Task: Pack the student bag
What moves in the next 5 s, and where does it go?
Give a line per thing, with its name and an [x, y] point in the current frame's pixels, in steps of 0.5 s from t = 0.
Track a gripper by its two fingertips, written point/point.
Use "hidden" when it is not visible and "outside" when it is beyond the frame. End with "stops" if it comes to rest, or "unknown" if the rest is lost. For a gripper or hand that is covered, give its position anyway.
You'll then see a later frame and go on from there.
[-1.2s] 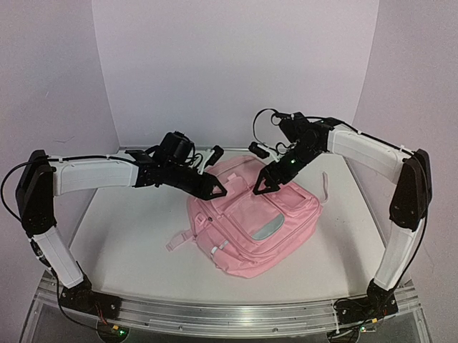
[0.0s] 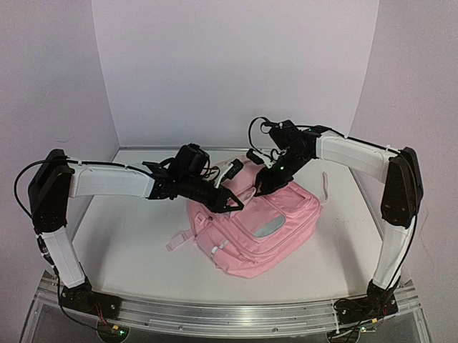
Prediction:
pink backpack: [251, 217] [254, 215] [254, 215] [254, 215] [254, 215] [252, 212] [265, 213] [262, 214] [260, 213] [255, 213] [250, 212]
robot's left gripper: [242, 207]/[243, 208] [251, 210]/[252, 212] [260, 207]/[269, 215] [249, 194]/[265, 201] [205, 163]/[224, 161] [204, 186]/[214, 187] [230, 225]/[242, 234] [199, 170]/[218, 169] [223, 197]/[235, 195] [209, 208]/[222, 205] [202, 206]/[216, 199]
robot's right gripper: [254, 195]/[260, 192] [262, 184]/[276, 179] [284, 167]/[304, 164] [300, 201]/[316, 201] [293, 214]/[308, 216] [283, 196]/[298, 201] [260, 150]/[276, 151] [297, 160]/[315, 163] [291, 209]/[307, 215] [275, 190]/[290, 197] [284, 198]/[298, 205]

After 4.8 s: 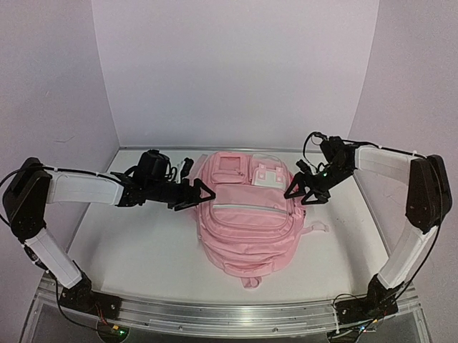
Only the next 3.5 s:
pink backpack: [250, 212] [251, 211] [251, 210] [245, 194] [234, 183] [230, 195] [228, 201] [228, 201]
robot's left gripper: [199, 203]/[215, 196] [213, 205]/[220, 200] [218, 199]/[219, 199] [212, 191]/[214, 191] [197, 173]/[199, 173] [194, 189]/[198, 187] [168, 168]/[186, 158] [130, 165]/[150, 153]
robot's right gripper: [285, 197]/[300, 203] [281, 201]/[289, 207] [285, 199]/[285, 199] [283, 182]/[284, 183] [267, 169]/[268, 169] [261, 186]/[263, 187] [271, 157]/[285, 165] [304, 159]/[320, 165]

